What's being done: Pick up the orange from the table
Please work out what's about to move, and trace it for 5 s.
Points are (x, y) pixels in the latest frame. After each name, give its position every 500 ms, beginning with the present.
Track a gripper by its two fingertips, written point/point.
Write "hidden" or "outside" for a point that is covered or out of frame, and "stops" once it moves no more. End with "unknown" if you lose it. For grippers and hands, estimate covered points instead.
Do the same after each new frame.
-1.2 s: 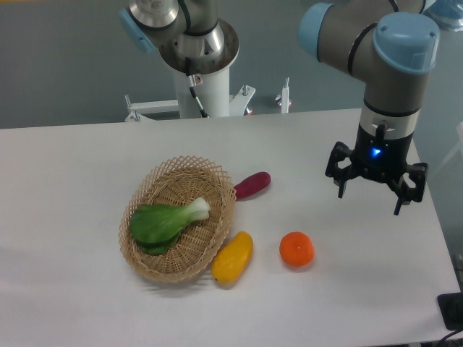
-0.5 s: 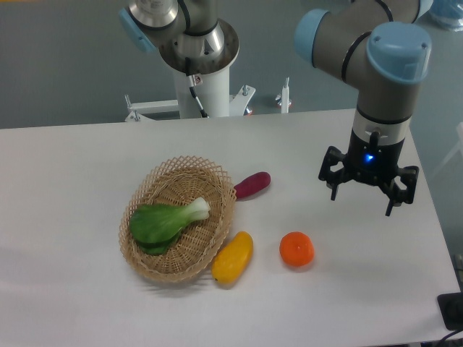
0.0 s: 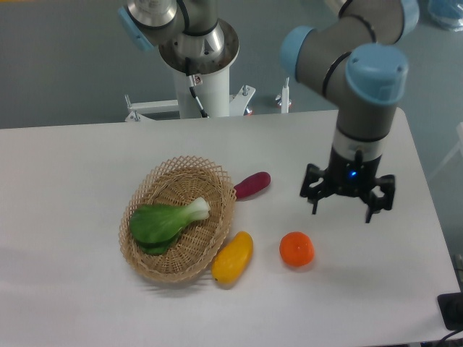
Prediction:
orange: (297, 249) (297, 249) (297, 249) (297, 250) (297, 250) (297, 250) (297, 251) (303, 252) (319, 253) (338, 234) (345, 192)
gripper: (365, 220)/(316, 213) (337, 233)/(294, 227) (327, 243)/(286, 235) (319, 249)/(280, 241) (318, 251)/(280, 243) (320, 252)/(281, 245) (312, 252)/(283, 247) (312, 253)/(285, 248) (327, 256)/(307, 253) (349, 239)/(326, 233) (355, 194)/(334, 186)

